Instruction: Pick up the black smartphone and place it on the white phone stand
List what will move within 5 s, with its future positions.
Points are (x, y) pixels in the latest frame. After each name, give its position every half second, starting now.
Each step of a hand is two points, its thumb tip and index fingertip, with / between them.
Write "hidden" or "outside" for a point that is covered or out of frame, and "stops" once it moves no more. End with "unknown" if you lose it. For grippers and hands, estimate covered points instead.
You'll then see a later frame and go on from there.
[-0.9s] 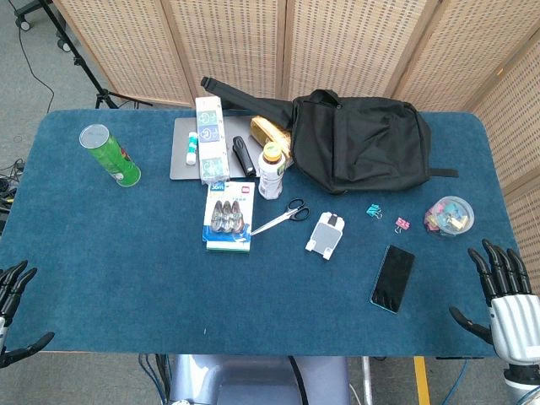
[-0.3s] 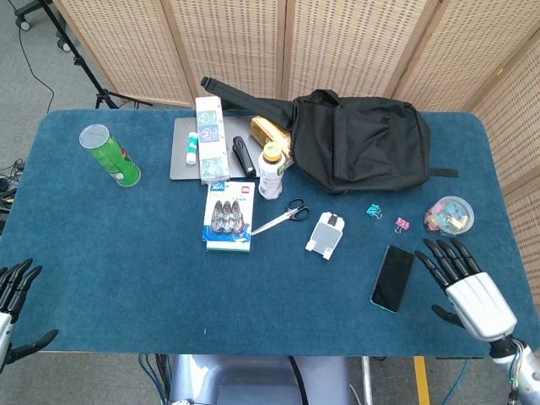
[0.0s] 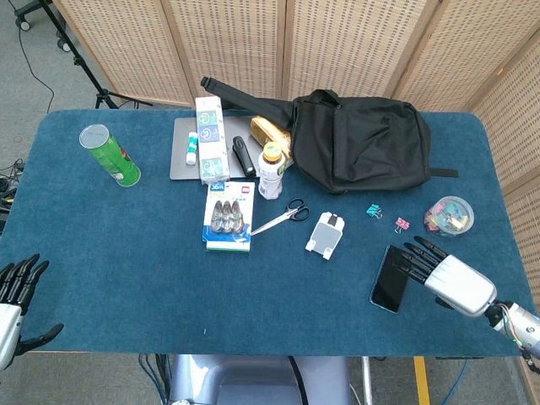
black smartphone: (392, 279) (392, 279) (392, 279) (392, 279) (392, 279) (391, 278) (398, 251) (381, 229) (363, 210) (339, 215) (334, 218)
right robot hand: (435, 300)/(397, 267) (422, 295)/(377, 270) (419, 288)/(376, 266) (415, 292)/(370, 270) (409, 292)/(365, 272) (404, 292)/(372, 273) (407, 268)/(379, 249) (388, 248)/(359, 228) (368, 230)/(337, 214) (349, 231)/(311, 215) (346, 229)/(310, 214)

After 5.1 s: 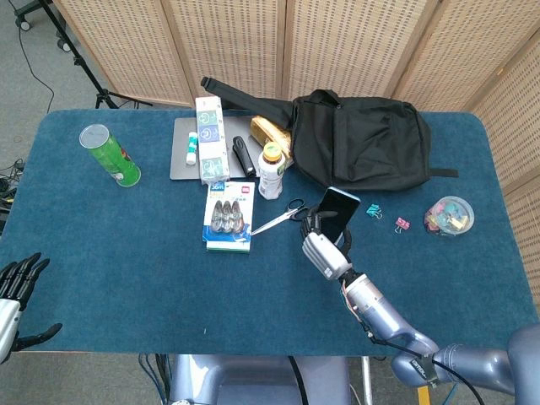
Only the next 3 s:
black smartphone: (332, 219) (330, 226) (328, 231) (327, 232) (332, 228) stops
right robot hand: (346, 229)/(310, 214) (343, 238)/(308, 220) (343, 243)/(308, 224) (342, 245)/(306, 227) (346, 248)/(302, 224) (345, 249)/(294, 224) (348, 240)/(307, 203)

